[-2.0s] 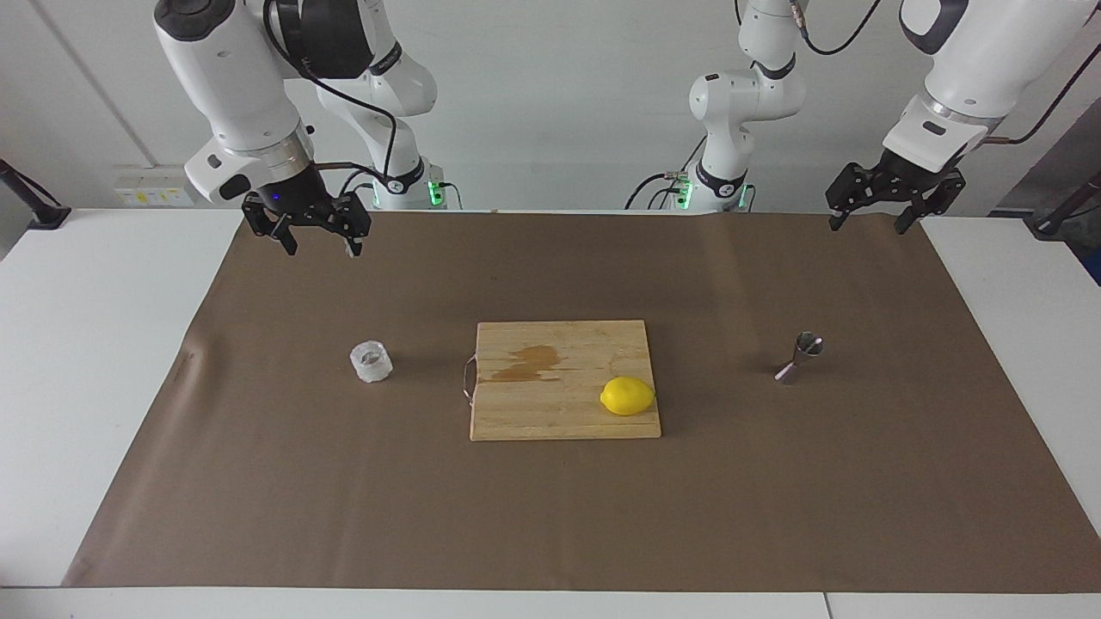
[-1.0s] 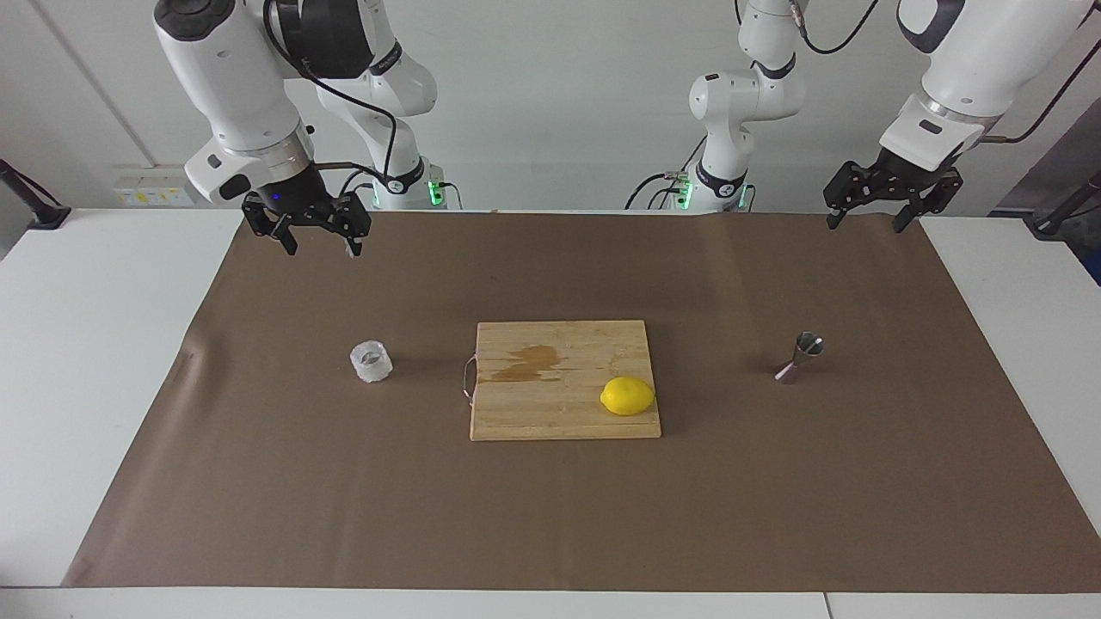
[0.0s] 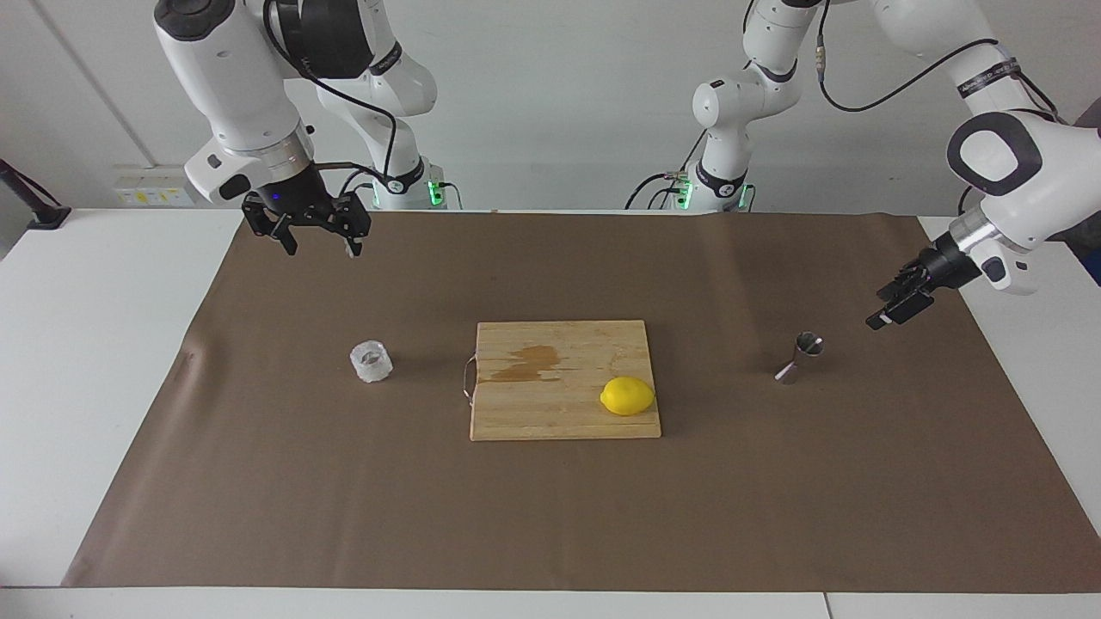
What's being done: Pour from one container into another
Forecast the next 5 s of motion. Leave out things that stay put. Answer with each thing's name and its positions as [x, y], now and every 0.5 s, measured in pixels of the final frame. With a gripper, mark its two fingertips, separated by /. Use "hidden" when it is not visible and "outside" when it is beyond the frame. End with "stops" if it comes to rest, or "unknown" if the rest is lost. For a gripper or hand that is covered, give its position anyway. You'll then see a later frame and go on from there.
robot's left gripper: [876, 325]/[884, 299] [869, 342]/[836, 305] [847, 342]/[807, 307] [829, 350]/[786, 320] [843, 354]/[797, 327] [838, 358]/[791, 330] [837, 360]/[790, 333] [837, 360]/[791, 334] [827, 360]/[796, 342] stops

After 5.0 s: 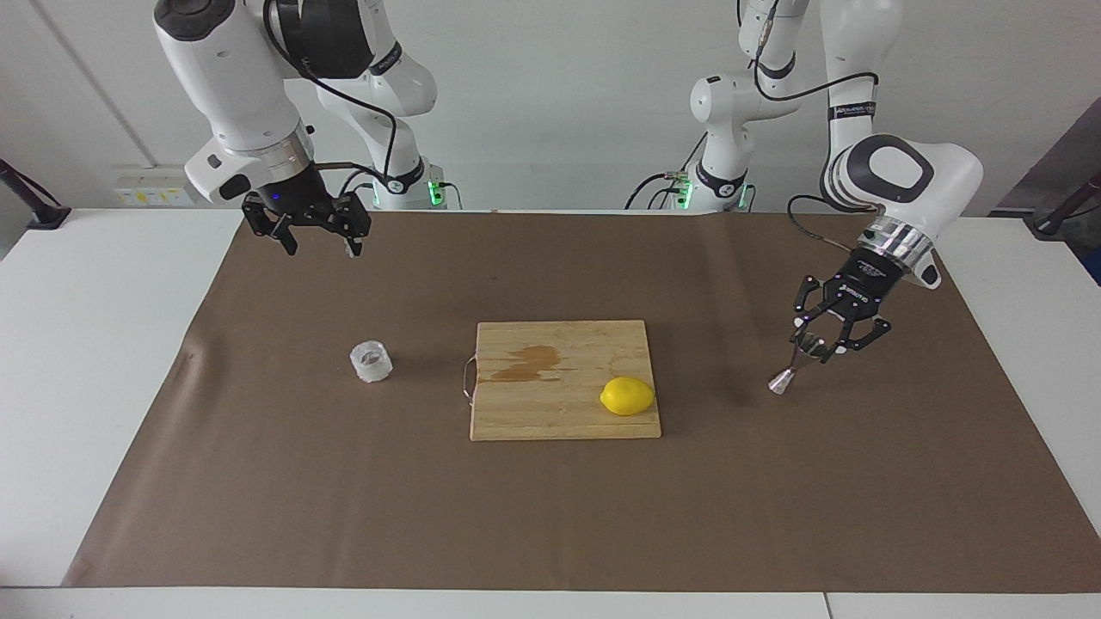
metal jigger: [796, 365] [701, 346] [599, 337] [553, 341] [526, 347] stops
robot's left gripper: [825, 362]/[797, 344] [729, 345]/[705, 323] [616, 335]/[594, 315] [566, 336]/[546, 316] [532, 346]/[515, 328] [526, 351]/[510, 333] [539, 355]/[509, 323] [556, 341]/[527, 304] [621, 357]/[597, 319] [717, 330]/[707, 304] [788, 328]/[805, 312]

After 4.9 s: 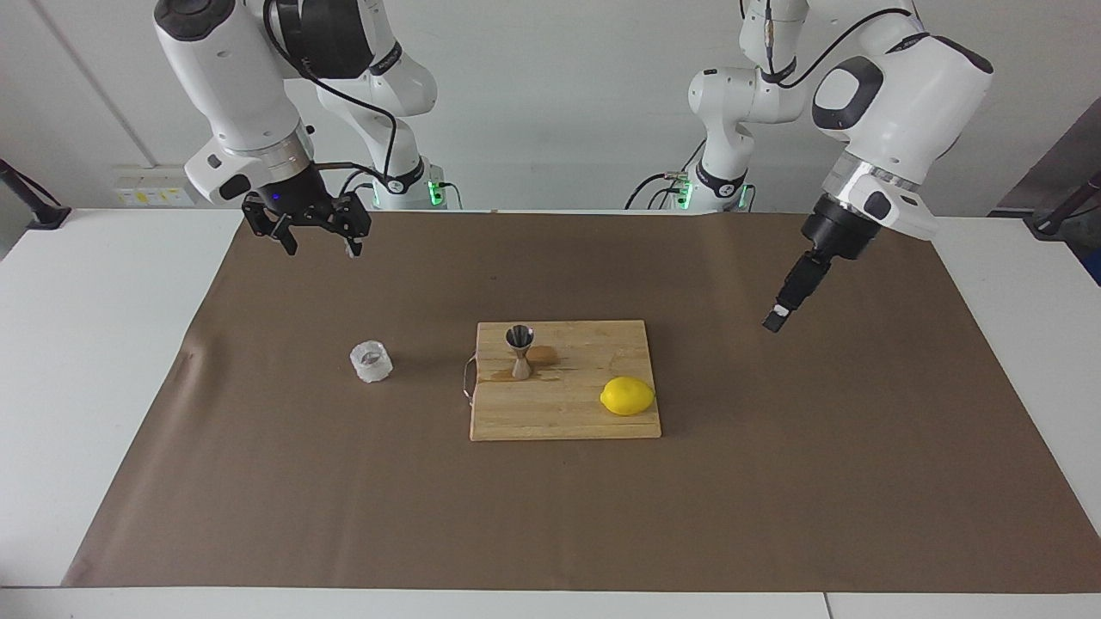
robot's left gripper: [778, 326]/[792, 310] [785, 318]/[822, 308] [795, 280]/[851, 284] [817, 236]/[877, 243] [815, 232]/[875, 239] [826, 234]/[886, 240] [832, 233]/[892, 236] [827, 233]/[887, 236] stops
robot's right gripper: [296, 250]/[356, 250] [296, 250]/[356, 250] [296, 250]/[356, 250] [296, 250]/[356, 250] [295, 250]/[356, 250] [296, 250]/[356, 250] [300, 250]/[361, 250] [320, 266]/[380, 256] [313, 305]/[368, 281] [312, 337]/[358, 306] [320, 341]/[357, 304]

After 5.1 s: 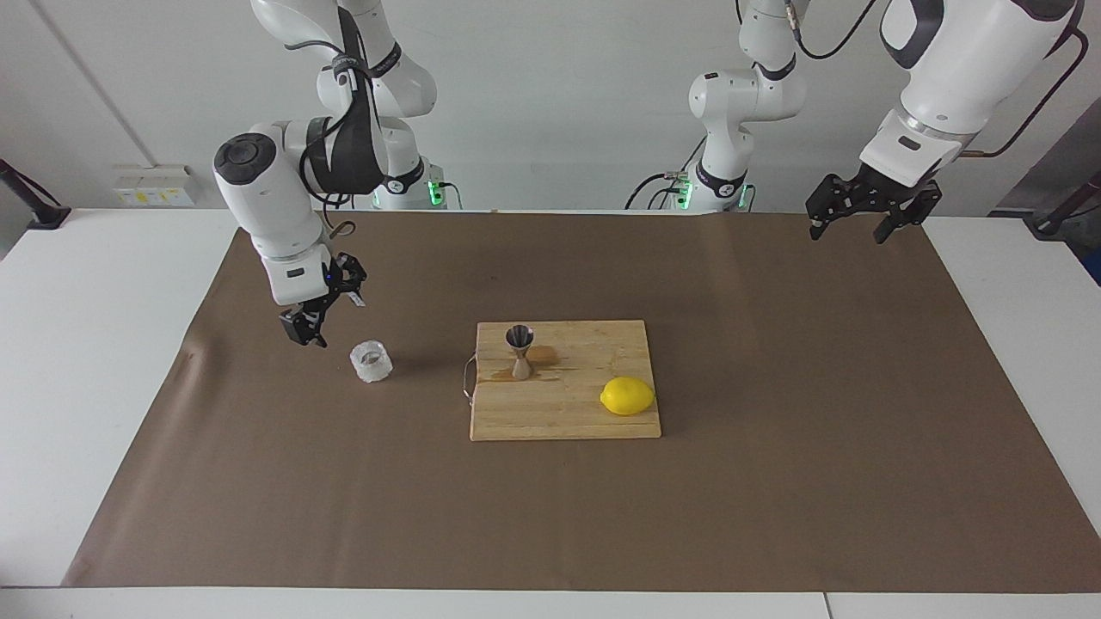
small clear glass cup: [370, 361] [370, 361] [370, 361] [370, 361] [370, 361] [370, 361] [370, 361] [372, 361] [372, 359] [379, 357] [406, 343]
robot's right gripper: [323, 344]/[356, 306] [332, 366]/[349, 325] [332, 376]/[343, 334] [326, 375]/[336, 334] [335, 375]/[345, 334] [349, 372]/[356, 331] [358, 375]/[363, 335] [371, 386]/[374, 347] [377, 380]/[379, 359] [380, 379]/[384, 358] [406, 365]/[411, 342]

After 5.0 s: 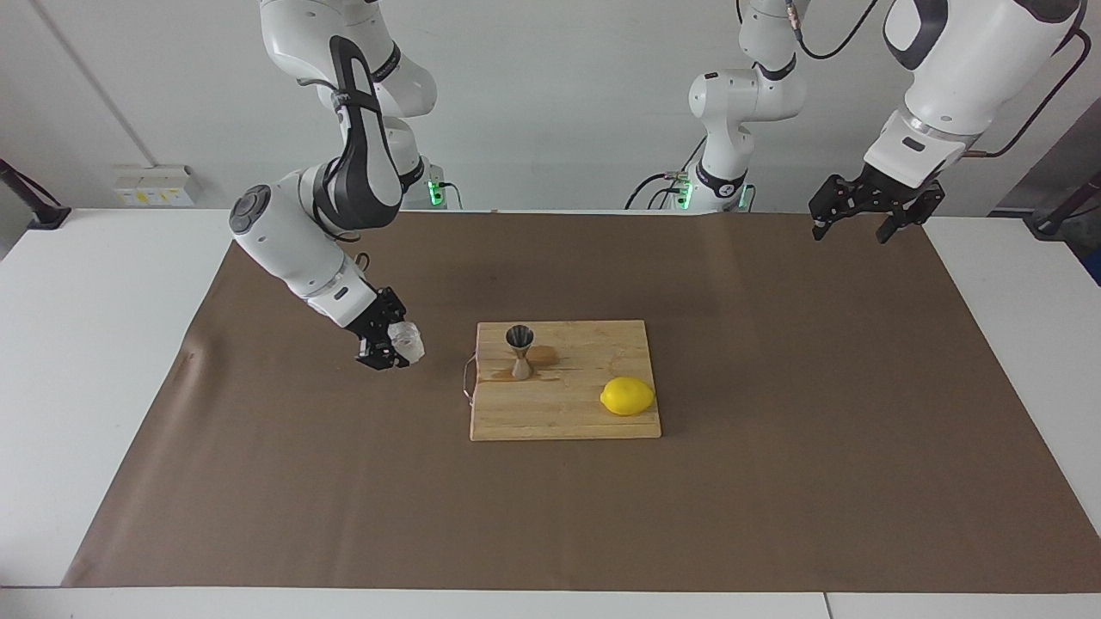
small clear glass cup: [404, 344] [437, 335] [464, 331] [480, 327] [492, 323] [492, 331] [494, 332] [492, 330] [487, 330] stops
robot's right gripper: [405, 365]/[410, 343] [432, 358]/[440, 335] [455, 353]/[466, 331] [464, 349]/[474, 328] [476, 347]/[485, 326] [481, 354]/[487, 334] [489, 352]/[491, 333] [489, 351]/[487, 332] [485, 351]/[481, 332] stops

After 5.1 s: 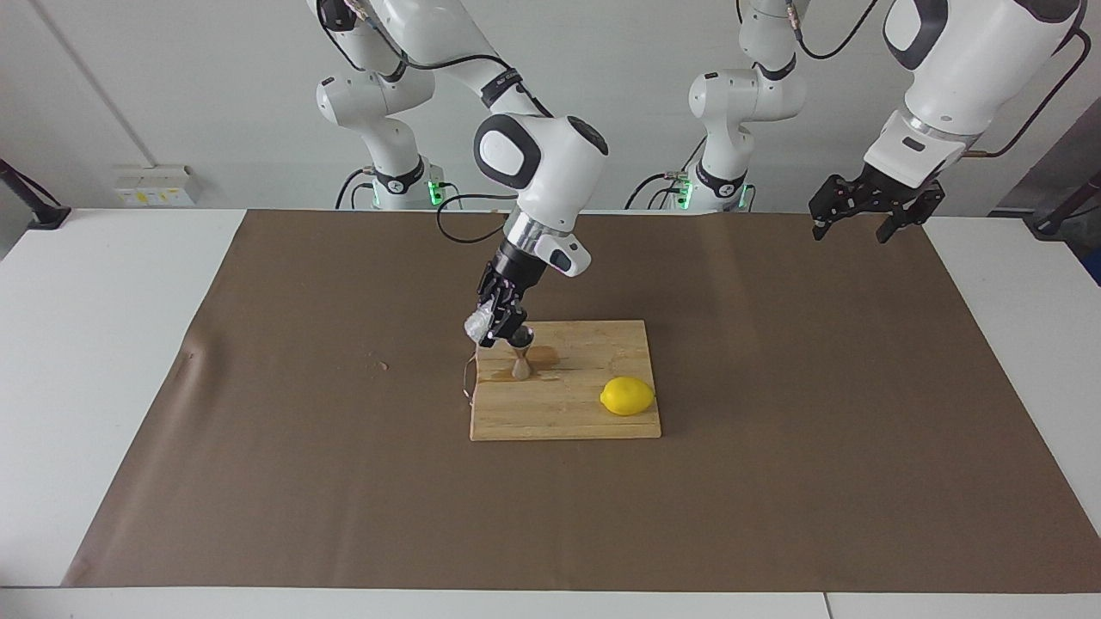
small clear glass cup: [485, 323] [487, 320] [487, 320] [489, 319] [488, 319] [472, 324] [446, 333] [420, 341] [396, 347] [382, 349] [380, 349]
robot's right gripper: [485, 346]/[478, 327] [486, 342]/[479, 324] [486, 342]/[479, 324] [488, 341]/[482, 323] [491, 339]/[487, 320] [472, 343]/[471, 323] [442, 356]/[444, 333] [419, 359]/[423, 335] [391, 368]/[394, 345] [382, 368]/[384, 346] [380, 371]/[383, 342]

